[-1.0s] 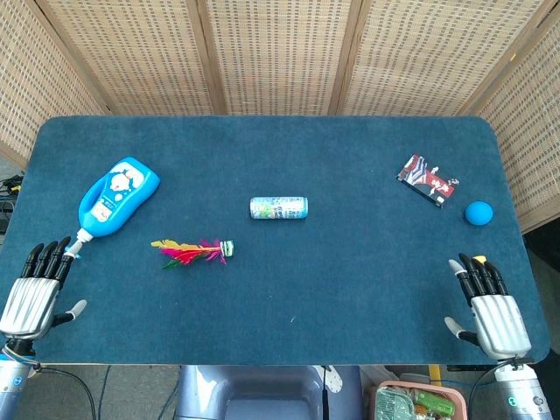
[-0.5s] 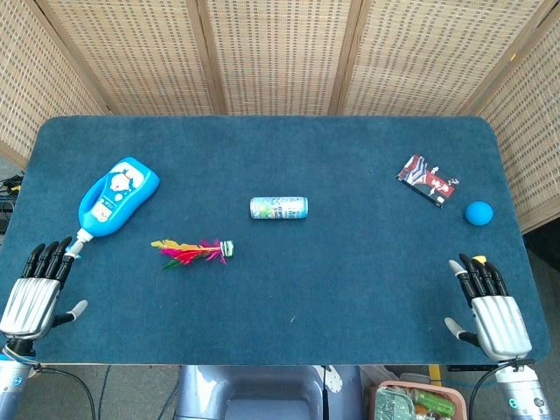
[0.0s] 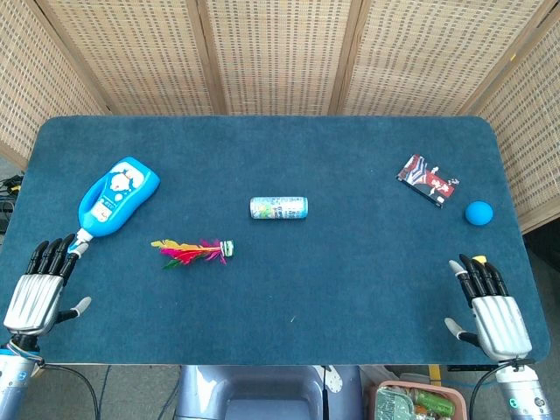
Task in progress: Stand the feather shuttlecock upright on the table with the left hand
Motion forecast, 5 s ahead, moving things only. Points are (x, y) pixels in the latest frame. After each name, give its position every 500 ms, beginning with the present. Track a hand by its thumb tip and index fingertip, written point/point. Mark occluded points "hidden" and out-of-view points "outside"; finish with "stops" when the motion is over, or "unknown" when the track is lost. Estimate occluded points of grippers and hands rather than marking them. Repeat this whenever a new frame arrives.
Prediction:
colorful feather shuttlecock: (195, 251) (195, 251) (195, 251) (195, 251) (195, 251) (195, 251) (193, 250) (160, 232) (167, 226) (162, 241) (172, 235)
left robot hand: (89, 298)/(86, 245) (107, 264)/(108, 225) (140, 254)/(145, 228) (154, 254)/(159, 233) (163, 250)/(167, 237) (165, 248)/(167, 239) (164, 243)/(166, 236) (150, 221)/(152, 216) (152, 218)/(156, 212) (156, 230)/(161, 221) (156, 229)/(163, 218)

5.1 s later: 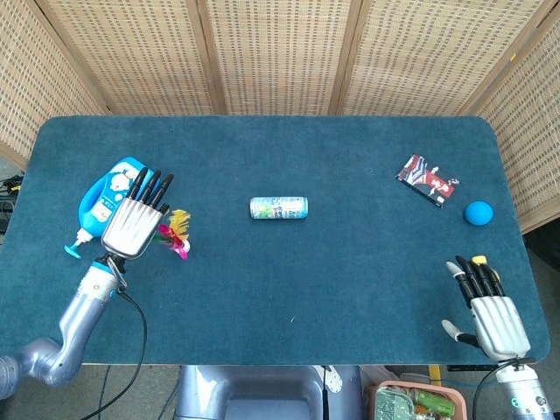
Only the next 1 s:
left robot hand: (157, 229)/(164, 217) (151, 221)/(167, 171) (110, 256)/(109, 199)

